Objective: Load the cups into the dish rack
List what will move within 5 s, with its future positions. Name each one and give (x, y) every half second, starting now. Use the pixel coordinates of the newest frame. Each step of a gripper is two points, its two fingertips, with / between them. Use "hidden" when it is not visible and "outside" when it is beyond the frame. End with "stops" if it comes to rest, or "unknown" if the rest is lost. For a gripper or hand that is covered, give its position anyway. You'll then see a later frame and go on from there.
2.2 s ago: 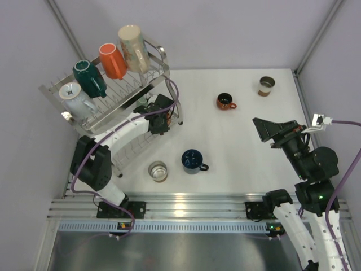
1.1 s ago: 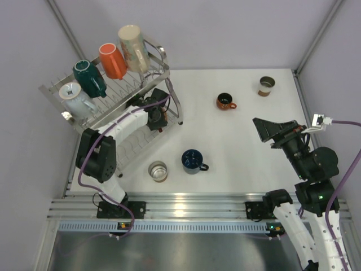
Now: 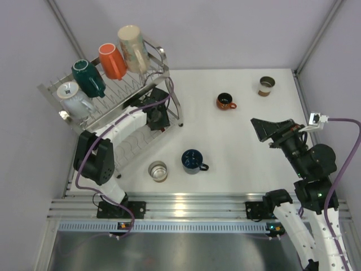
tall cream patterned mug: (134, 49) (134, 49) (134, 51) (135, 53) (135, 54) (135, 55) (135, 55) (135, 55) (136, 56) stops
robot's left gripper: (160, 128)/(167, 126) (161, 126)/(169, 124) (160, 128)/(168, 126) (157, 130)/(166, 129) (159, 131)/(164, 130) (161, 133)/(167, 132) (161, 137)/(168, 134) (163, 138)/(170, 135) (174, 139)/(179, 135) (181, 138)/(186, 132) (186, 132)/(190, 126)

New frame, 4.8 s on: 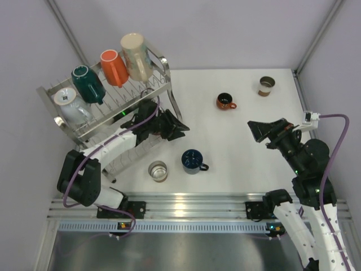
small orange cup with black interior: (225, 102) (225, 102) (225, 102) (225, 102) (225, 102) (225, 102) (225, 102) (225, 102) (223, 103) (226, 103) (233, 98)
robot's left gripper: (185, 134)/(189, 129) (189, 128)/(192, 123) (190, 128)/(191, 128) (192, 132)/(193, 131) (213, 145)/(215, 144) (198, 128)/(207, 129) (180, 123)/(200, 130) (171, 125)/(185, 137) (179, 130)/(191, 142) (185, 130)/(196, 141) (209, 121)/(219, 132)
robot's right gripper: (250, 121)/(263, 125) (250, 121)/(263, 125) (250, 121)/(263, 125) (250, 121)/(263, 125) (249, 122)/(263, 125) (244, 117)/(259, 120) (233, 100)/(247, 100) (229, 93)/(240, 90) (227, 100)/(229, 100) (232, 105)/(232, 105) (224, 99)/(224, 100)

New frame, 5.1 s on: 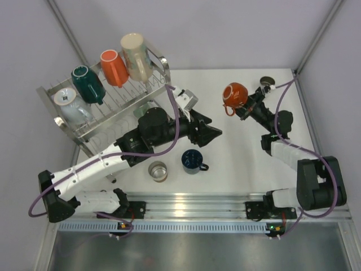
small orange cup with black interior: (235, 97) (240, 105) (241, 111) (240, 111) (220, 118) (195, 125) (163, 128) (147, 131) (145, 133) (141, 135) (137, 134)
robot's left gripper: (212, 121)/(222, 131) (226, 118)/(234, 128) (236, 121)/(241, 128) (238, 126)/(239, 127) (221, 134)/(223, 135) (193, 138)/(195, 139) (166, 141)/(168, 141) (153, 142)/(155, 141) (151, 144)/(153, 143) (147, 146)/(149, 145) (145, 143)/(146, 142)
robot's right gripper: (226, 98)/(226, 98) (230, 104)/(230, 104) (231, 109)/(231, 110) (231, 110)/(231, 110) (230, 117)/(225, 119) (230, 120)/(230, 123) (229, 122)/(231, 127) (229, 123)/(232, 128) (229, 123)/(232, 127) (231, 121)/(235, 124) (231, 122)/(235, 125)

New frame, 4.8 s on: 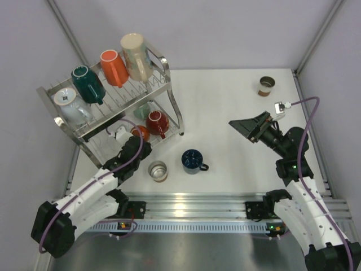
small orange cup with black interior: (139, 135) (135, 133) (132, 132) (129, 128) hidden hidden hidden hidden hidden hidden hidden
robot's left gripper: (146, 145)/(148, 144) (142, 143)/(144, 142) (139, 142)/(140, 141) (137, 136)/(139, 135) (134, 135)/(136, 133) (132, 133)/(134, 131) (130, 132)/(132, 130) (129, 131)/(132, 127) (131, 132)/(135, 129) stops
robot's right gripper: (230, 121)/(235, 125) (231, 122)/(235, 125) (231, 123)/(236, 126) (231, 123)/(237, 125) (231, 123)/(238, 126) (231, 123)/(239, 125) (231, 123)/(239, 125) (231, 123)/(239, 126) (232, 124)/(240, 126) (233, 124)/(241, 127) (234, 123)/(242, 125)

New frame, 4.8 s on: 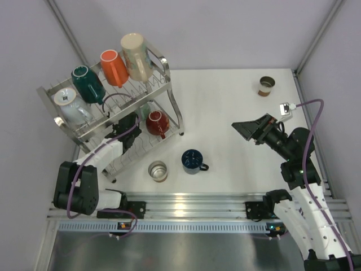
robot's left gripper: (130, 133)/(135, 129) (131, 132)/(136, 128) (134, 129)/(136, 128) (133, 127)/(134, 127) (133, 127)/(134, 126) (132, 124)/(133, 123) (130, 126)/(134, 124) (129, 128)/(133, 125) (129, 129)/(135, 125) (135, 123)/(135, 123) (135, 122)/(135, 122)

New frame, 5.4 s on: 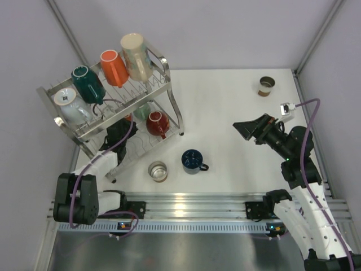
small orange cup with black interior: (124, 118) (125, 120) (125, 123) (123, 125) (122, 126) (121, 126) (122, 126) (122, 125) (121, 124) (120, 121) (119, 120)
robot's left gripper: (134, 123)/(134, 123) (135, 125)/(135, 125) (135, 126)/(135, 126) (133, 127)/(134, 126) (131, 131)/(134, 127) (129, 134)/(132, 129) (125, 135)/(128, 131) (124, 138)/(124, 138) (124, 135)/(124, 135) (124, 130)/(124, 130) (125, 127)/(125, 127)

